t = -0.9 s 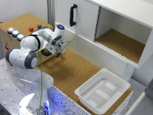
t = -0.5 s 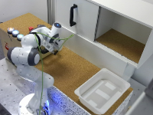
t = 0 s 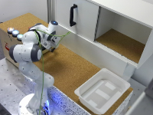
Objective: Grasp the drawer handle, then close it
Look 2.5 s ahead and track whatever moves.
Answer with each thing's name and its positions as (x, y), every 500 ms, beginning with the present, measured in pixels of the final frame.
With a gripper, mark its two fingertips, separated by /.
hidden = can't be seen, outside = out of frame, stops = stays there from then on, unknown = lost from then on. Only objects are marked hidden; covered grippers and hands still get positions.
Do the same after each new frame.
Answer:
wooden drawer with black handle: (42, 47) (39, 45) (38, 44) stops
gripper: (50, 46)/(48, 45) (48, 44)/(46, 43) (46, 43)/(44, 42) (48, 44)/(43, 40) (50, 44)/(44, 38) (52, 43)/(46, 38)

